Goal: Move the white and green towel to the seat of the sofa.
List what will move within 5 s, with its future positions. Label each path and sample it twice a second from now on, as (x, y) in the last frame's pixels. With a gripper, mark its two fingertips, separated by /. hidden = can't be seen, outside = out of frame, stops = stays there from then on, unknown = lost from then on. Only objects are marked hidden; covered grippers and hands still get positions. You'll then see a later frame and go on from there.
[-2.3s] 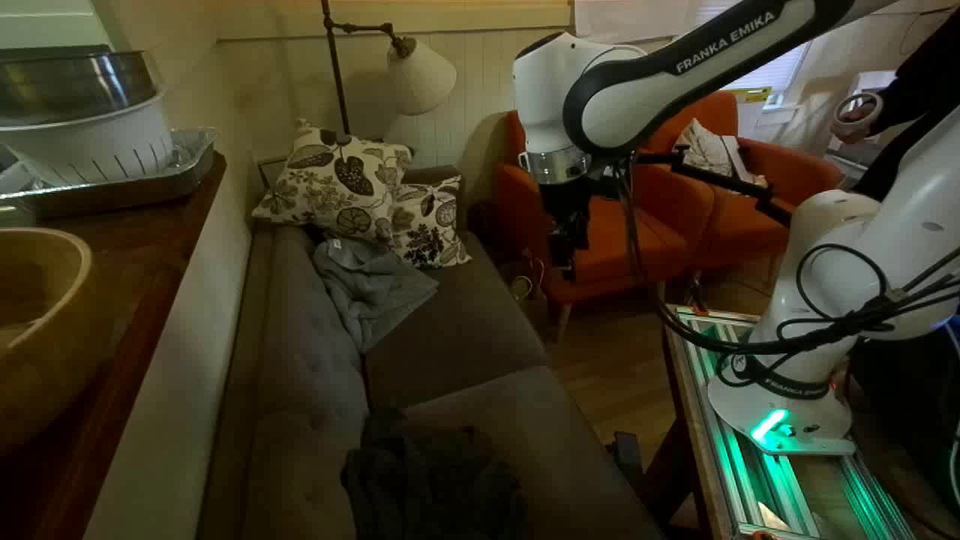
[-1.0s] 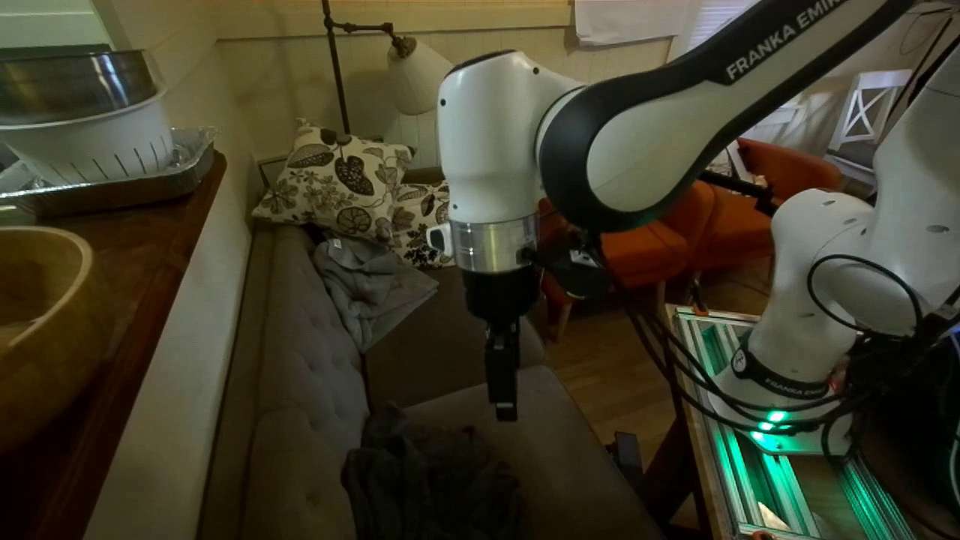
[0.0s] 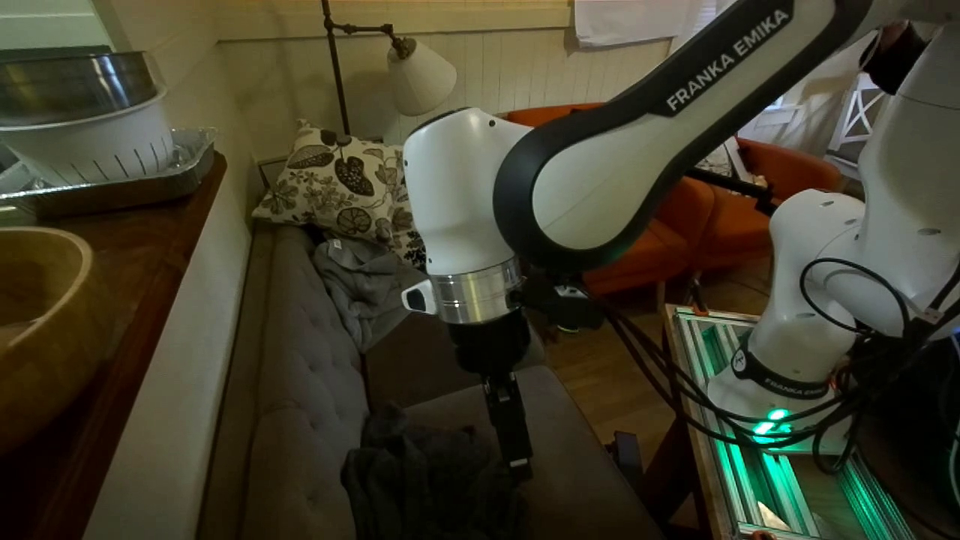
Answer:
gripper: (507, 421)/(520, 473) (490, 504)/outside outside outside outside outside outside outside outside outside outside

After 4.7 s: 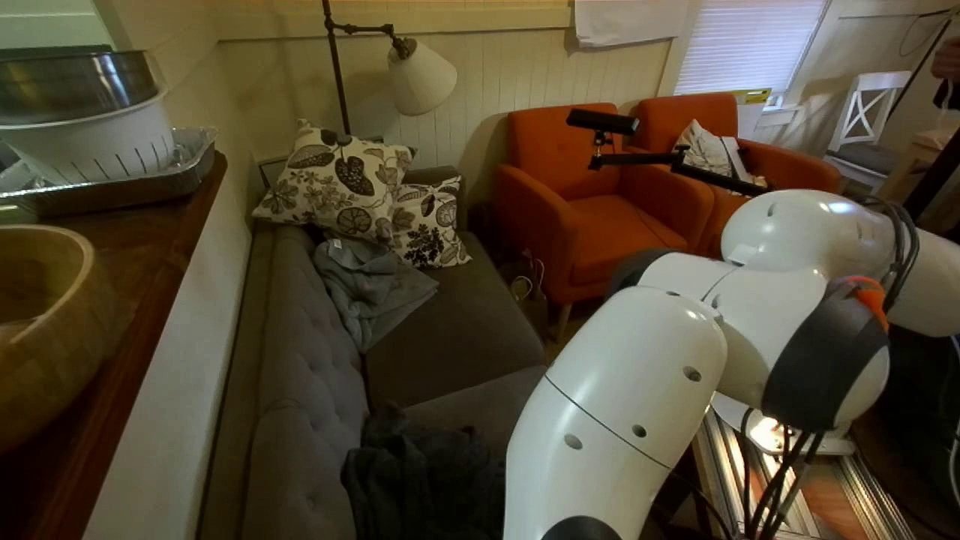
white and green striped towel: hidden hidden hidden hidden hidden hidden (385, 462) (417, 400) (449, 339) (448, 319) (444, 308)
gripper: outside outside outside outside outside outside (376, 390)/(374, 389) (433, 326)/(432, 325) (445, 295)/(444, 294) (451, 253)/(449, 252) (431, 263)/(429, 262)

